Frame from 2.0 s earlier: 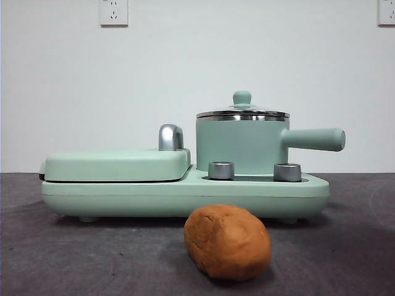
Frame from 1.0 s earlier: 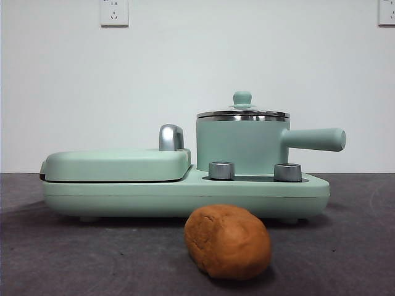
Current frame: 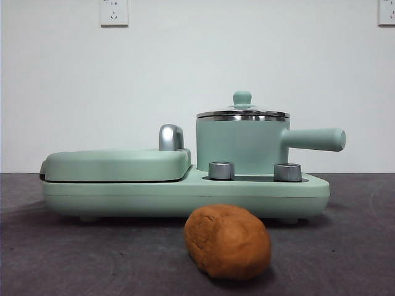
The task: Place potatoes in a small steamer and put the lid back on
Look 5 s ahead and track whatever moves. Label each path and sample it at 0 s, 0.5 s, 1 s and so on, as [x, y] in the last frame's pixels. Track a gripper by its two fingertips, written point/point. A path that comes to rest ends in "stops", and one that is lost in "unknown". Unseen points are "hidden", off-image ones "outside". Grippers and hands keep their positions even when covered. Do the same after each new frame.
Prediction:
glass lid with green knob: [243, 110] [243, 110] [243, 110] [243, 110] [243, 110] [243, 110] [243, 110] [243, 110] [239, 102] [199, 74] [150, 57]
left gripper: outside [104, 6]/[141, 0] [166, 19]/[207, 4] [193, 53]/[236, 25] [213, 80]/[255, 65] [224, 100]/[264, 91] [230, 105]/[259, 100] [234, 104]/[254, 102] [231, 95]/[248, 92] [191, 63]/[209, 61] [142, 45]/[161, 45]
right gripper: outside outside outside outside outside outside outside outside outside [317, 7]/[373, 59] [257, 69]/[320, 105]

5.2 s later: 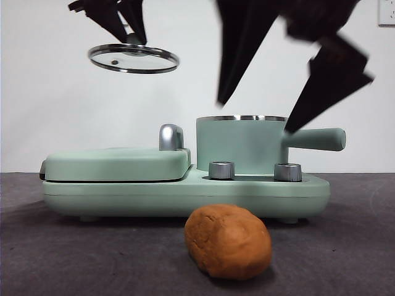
glass lid with green knob: [133, 56] [116, 59] [114, 59] [114, 59] [114, 59] [114, 59] [114, 59] [116, 58] [120, 57] [164, 50] [214, 59]
orange-brown potato: [227, 242] [227, 242] [226, 242] [220, 217] [215, 109] [229, 84] [242, 112] hidden hidden hidden hidden
left gripper: [126, 43]/[145, 44] [108, 46]/[128, 47] [106, 47]/[125, 48] [106, 47]/[125, 48] [106, 47]/[125, 48] [106, 47]/[125, 48] [106, 47]/[126, 48] [108, 46]/[128, 48] [112, 45]/[131, 47] [154, 35]/[174, 36] [204, 47]/[224, 45]
right gripper: [220, 105]/[288, 133] [183, 189]/[258, 201] [184, 237]/[258, 233] [191, 218]/[238, 204] [192, 109]/[234, 102] [212, 84]/[246, 80] [226, 111]/[255, 108] [230, 116]/[261, 118] [229, 106]/[266, 113] outside outside

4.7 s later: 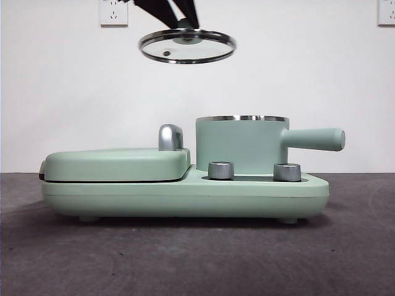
glass lid with green knob: [187, 44] [230, 69] [242, 102] [242, 106] [241, 108] stops
left gripper: [176, 28]/[197, 28] [221, 58]/[240, 56] [234, 94]/[251, 93] [234, 99]/[251, 98] [233, 102]/[251, 102] [234, 102]/[252, 102] [236, 102]/[253, 101] [231, 91]/[254, 84] [225, 81]/[256, 68] outside outside

